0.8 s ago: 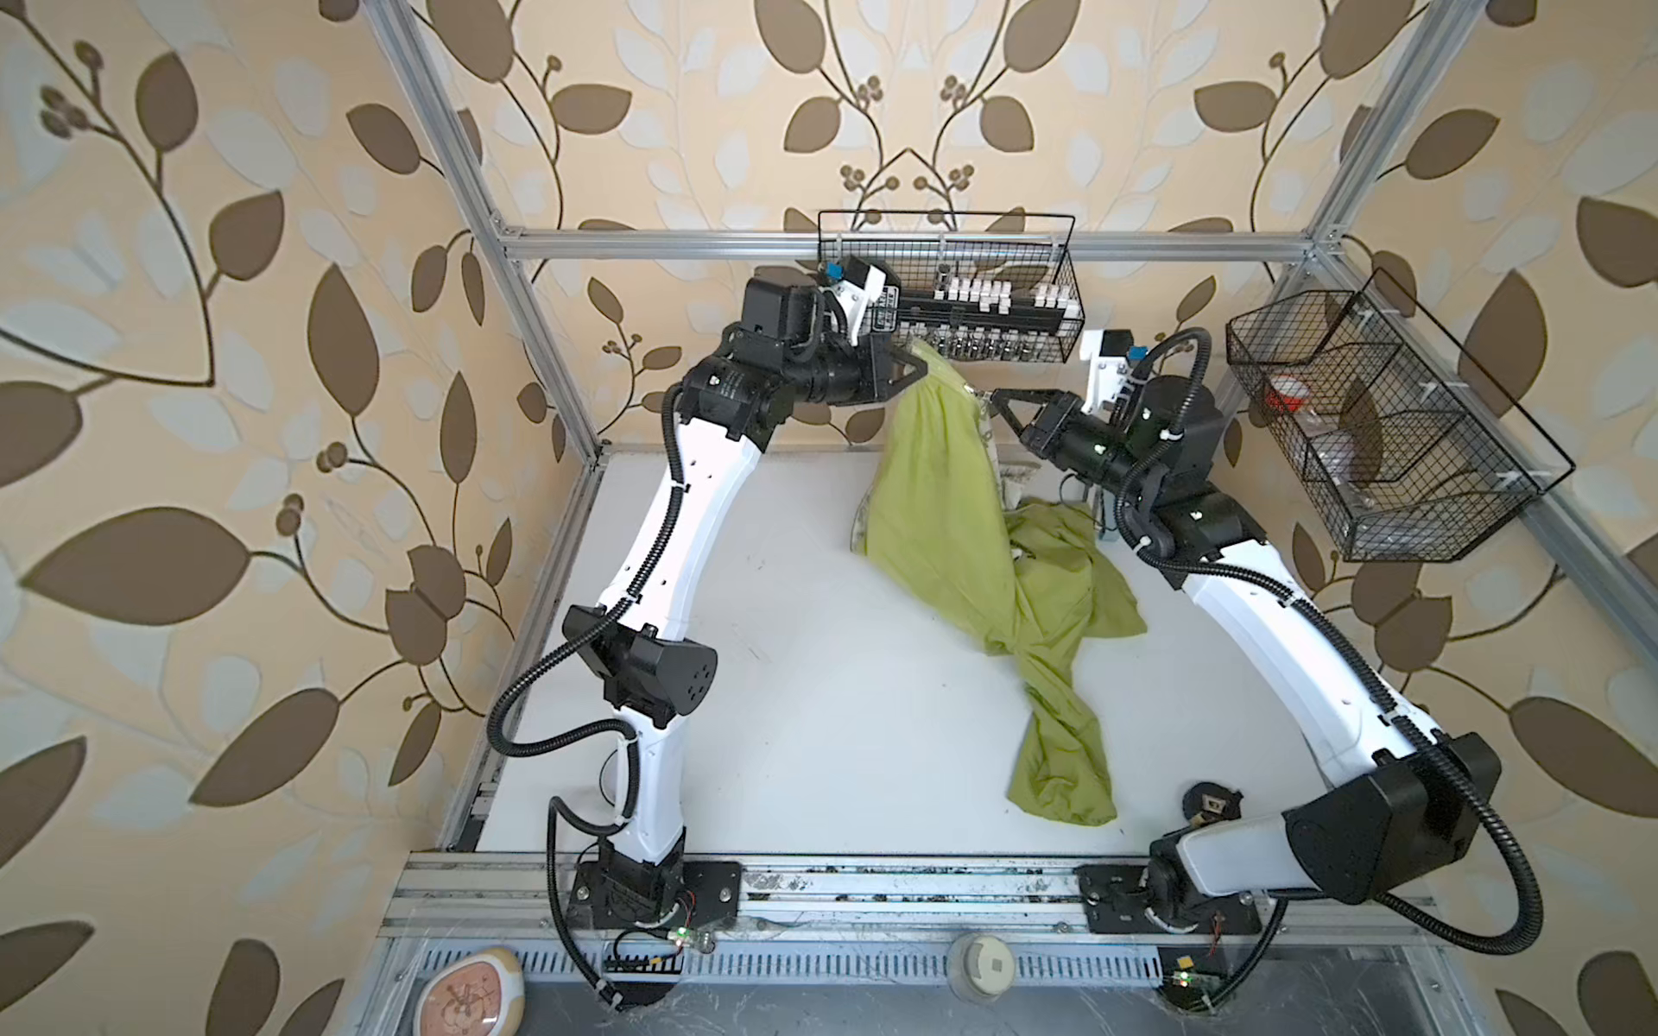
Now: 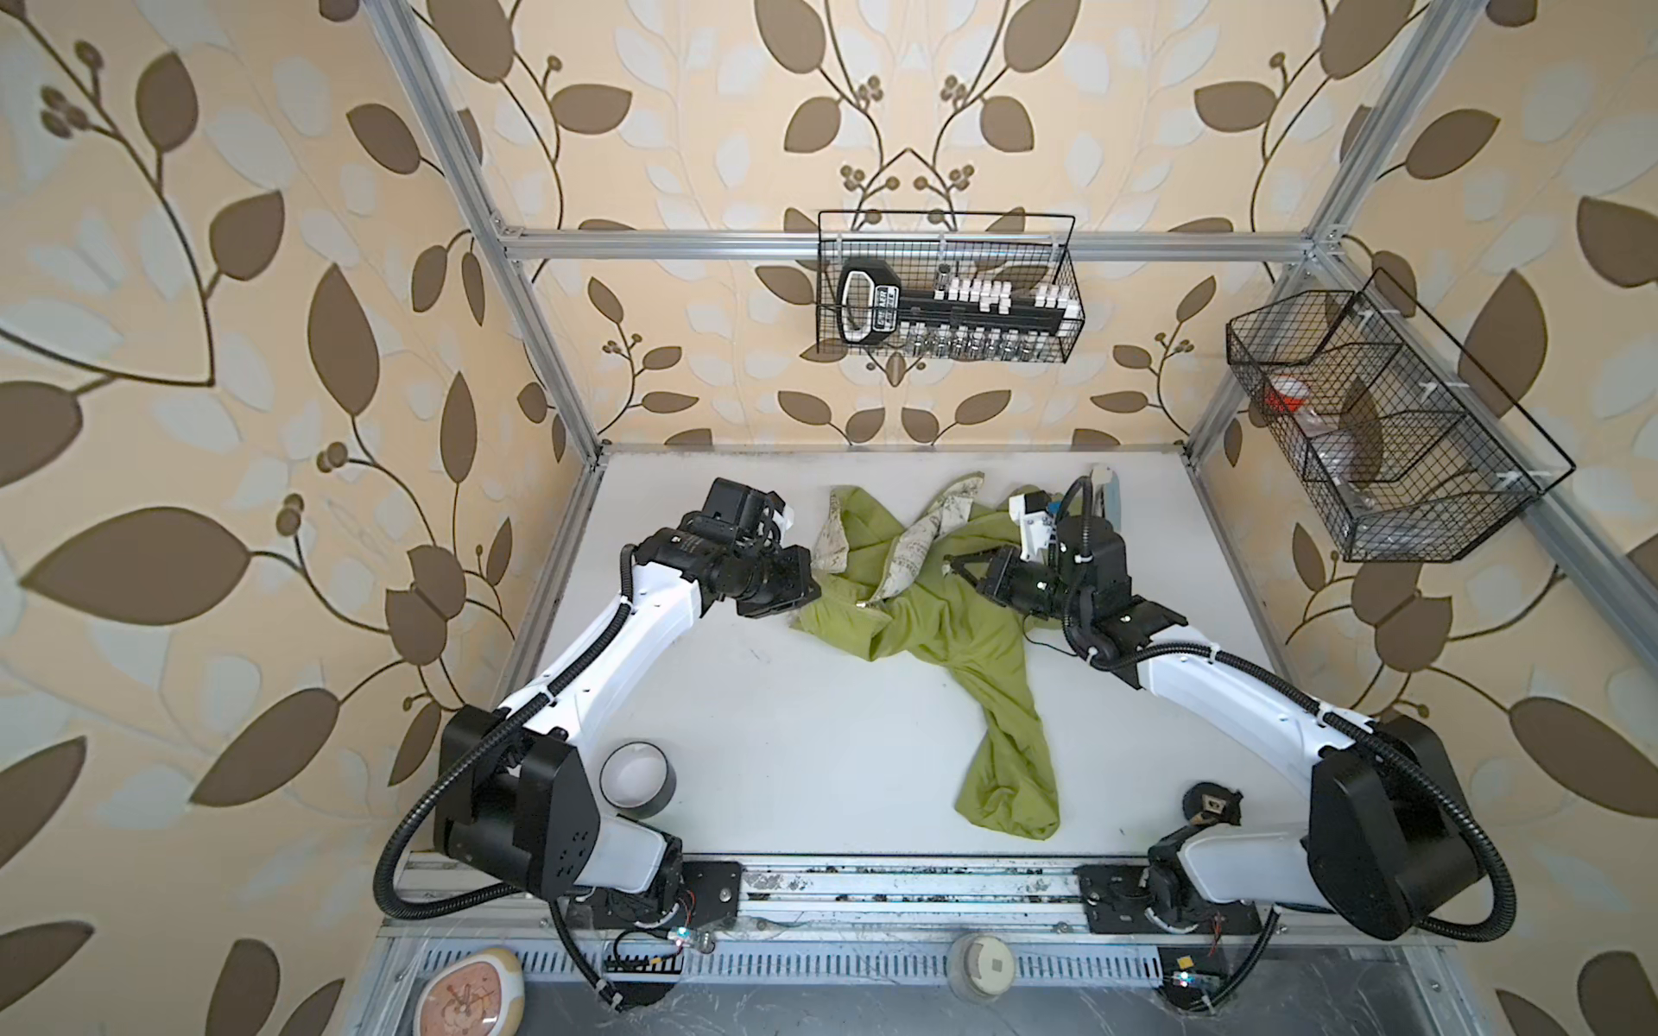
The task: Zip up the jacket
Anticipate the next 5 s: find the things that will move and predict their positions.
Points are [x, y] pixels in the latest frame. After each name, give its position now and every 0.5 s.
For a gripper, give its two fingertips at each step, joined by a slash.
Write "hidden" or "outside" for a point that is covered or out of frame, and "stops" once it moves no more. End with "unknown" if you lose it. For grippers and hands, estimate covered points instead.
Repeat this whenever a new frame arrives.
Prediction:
green jacket: [969, 614] [974, 611] [974, 615] [976, 616] [984, 621] [994, 628] stops
robot's left gripper: [818, 593]/[819, 593] [822, 611]/[824, 610] [826, 646]/[843, 637] [836, 662]/[852, 649] [866, 669]/[872, 664] [878, 628]/[879, 627] [902, 597]/[902, 596] [899, 616]/[900, 615] [890, 624]/[892, 623] stops
robot's right gripper: [954, 561]/[955, 561] [882, 578]/[898, 586] [866, 595]/[884, 606] [871, 621]/[888, 632] [875, 634]/[890, 648] [891, 615]/[902, 631] [914, 575]/[916, 595] [909, 596]/[902, 616] [916, 611]/[911, 624] [915, 620]/[913, 629] [909, 626]/[909, 629]

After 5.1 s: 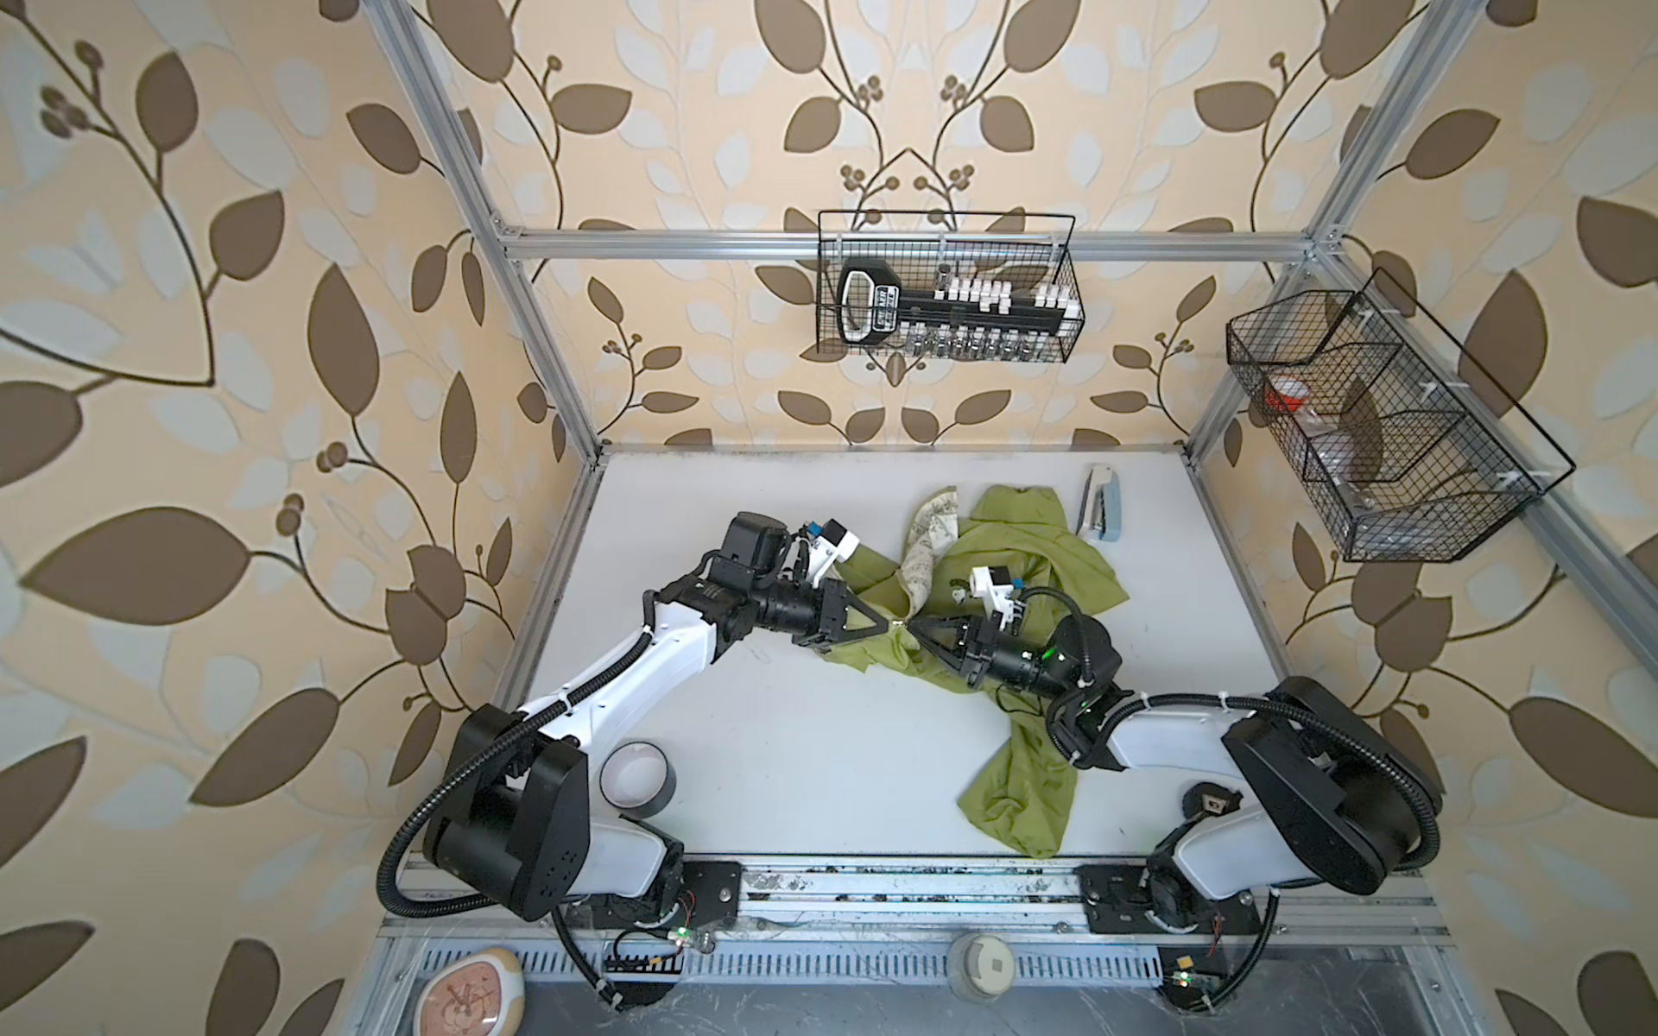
green jacket: [1000, 632] [992, 632] [974, 629] [938, 609] [894, 536] [890, 554] [887, 571] [880, 585] stops
robot's left gripper: [886, 628]/[887, 627] [864, 612]/[866, 612] [813, 568]/[816, 567] [771, 514]/[773, 514] [732, 416]/[735, 415] [694, 357]/[697, 356] [701, 509]/[703, 508] [670, 611]/[701, 591] [605, 542]/[671, 503] [609, 588]/[678, 565] [638, 635]/[701, 619]
robot's right gripper: [909, 627]/[909, 628] [922, 596]/[922, 597] [958, 559]/[960, 559] [997, 514]/[998, 514] [1053, 449]/[1054, 450] [1097, 420]/[1098, 421] [1078, 503]/[1080, 504] [1063, 581]/[1082, 595] [1131, 519]/[1190, 551] [1148, 551]/[1220, 577] [1107, 609]/[1175, 624]

